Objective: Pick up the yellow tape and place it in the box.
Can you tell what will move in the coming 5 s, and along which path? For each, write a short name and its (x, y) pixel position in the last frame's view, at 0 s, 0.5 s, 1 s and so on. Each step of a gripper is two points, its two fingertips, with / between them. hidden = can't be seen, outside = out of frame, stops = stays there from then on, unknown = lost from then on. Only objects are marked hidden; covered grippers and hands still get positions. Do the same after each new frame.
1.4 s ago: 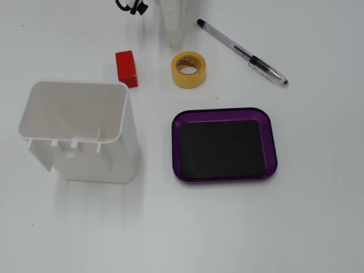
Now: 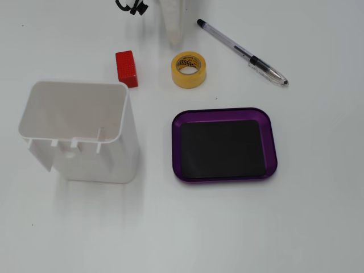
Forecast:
yellow tape roll: (188, 70) (188, 70) (188, 70) (188, 70) (188, 70) (188, 70) (188, 70) (188, 70) (190, 68) (195, 62) (202, 58)
white robot gripper: (175, 44)/(176, 42) (175, 44)/(176, 42) (175, 44)/(176, 42) (175, 44)/(176, 42) (175, 44)/(176, 42) (169, 26)/(170, 24) (187, 40)/(186, 36) (194, 55)/(191, 48) (195, 63)/(192, 54) (195, 60)/(194, 52) (200, 57)/(199, 51)

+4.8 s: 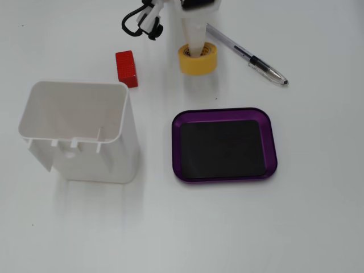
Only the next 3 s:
yellow tape roll: (198, 59) (211, 83) (222, 132) (223, 150) stops
white robot gripper: (196, 58)/(195, 52) (209, 82)/(207, 76) (219, 124)/(217, 114) (218, 129)/(216, 115) outside (197, 35)/(196, 32) (187, 48)/(186, 46)

